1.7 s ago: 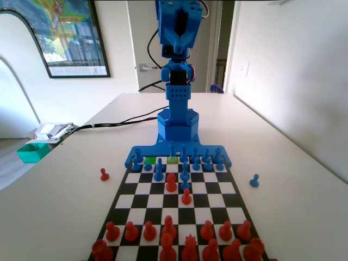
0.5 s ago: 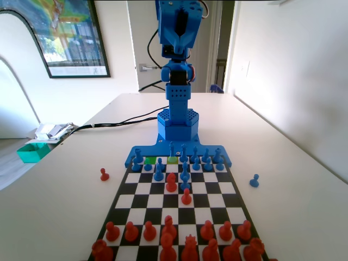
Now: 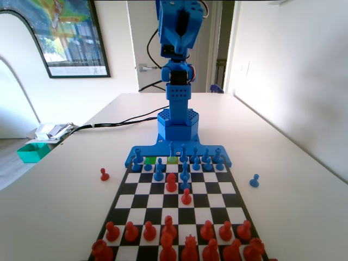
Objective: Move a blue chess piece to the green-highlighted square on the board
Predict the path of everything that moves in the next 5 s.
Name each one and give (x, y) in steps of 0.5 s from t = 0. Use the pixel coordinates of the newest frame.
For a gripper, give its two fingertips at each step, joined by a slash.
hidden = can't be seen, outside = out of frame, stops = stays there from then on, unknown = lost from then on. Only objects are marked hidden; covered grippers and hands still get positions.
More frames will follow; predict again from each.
gripper: (176, 64)/(176, 64) (181, 55)/(181, 55) (172, 76)/(172, 76) (149, 87)/(149, 87) (135, 96)/(135, 96) (129, 120)/(129, 120) (139, 146)/(143, 145) (157, 148)/(159, 148) (161, 154)/(164, 152) (170, 157)/(170, 157) (173, 154)/(175, 152)

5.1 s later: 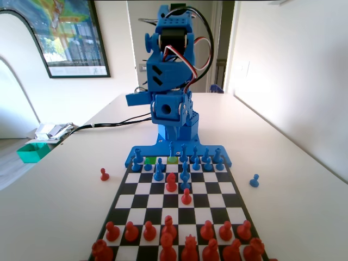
blue chess king: (172, 152) (172, 152) (172, 152) (172, 152) (172, 152) (172, 152) (172, 151) (163, 144) (156, 141) (152, 144) (149, 148)
gripper: (173, 153)/(175, 151) (176, 150)/(177, 148) (175, 152)/(177, 149) (173, 156)/(175, 153) (173, 160)/(175, 157) (173, 162)/(175, 160) (173, 162)/(174, 161) (162, 153)/(164, 152) (154, 150)/(156, 149) (150, 155)/(152, 154) (145, 160)/(147, 159)

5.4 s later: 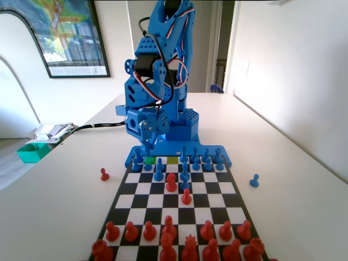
gripper: (146, 162)/(148, 161) (147, 163)/(149, 161) (151, 156)/(157, 152) (141, 136)/(147, 133) (128, 146)/(134, 144) (131, 156)/(138, 154) (134, 158)/(141, 156) (135, 162)/(142, 159) (136, 163)/(143, 161) stops

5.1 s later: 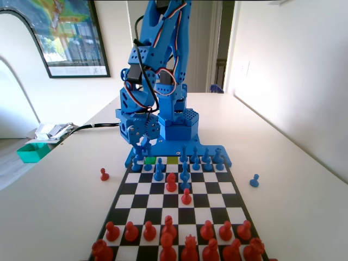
blue chess rook: (139, 154) (138, 139) (138, 124) (146, 124) (159, 135) (164, 142) (163, 146) (162, 149) (162, 151) (162, 152) (161, 154)
gripper: (137, 164)/(140, 163) (136, 159)/(139, 158) (135, 137)/(138, 136) (146, 127)/(148, 125) (165, 145)/(166, 143) (164, 153)/(166, 152) (165, 158)/(166, 157) (163, 161)/(165, 159) (163, 161)/(165, 160) (161, 162)/(163, 161) (160, 164)/(162, 163)

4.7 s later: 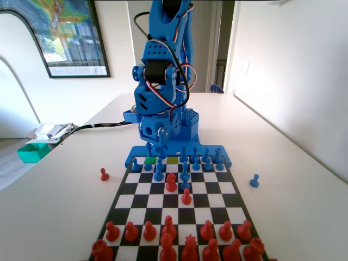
gripper: (161, 163)/(163, 161) (160, 165)/(162, 164) (159, 167)/(161, 165) (161, 166)/(163, 164) (162, 165)/(164, 163) (160, 164)/(163, 161) (160, 159)/(164, 155) (165, 150)/(166, 147) (176, 139)/(176, 139) (185, 125)/(185, 125) (184, 110)/(184, 110)

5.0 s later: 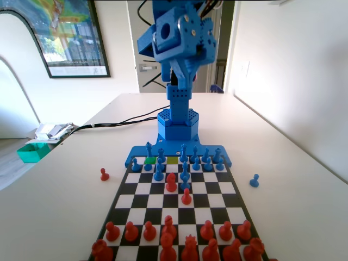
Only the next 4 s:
gripper: (184, 110)/(184, 110) (184, 88)/(184, 88) (179, 59)/(179, 59) (177, 70)/(177, 70) (176, 66)/(176, 66) stops

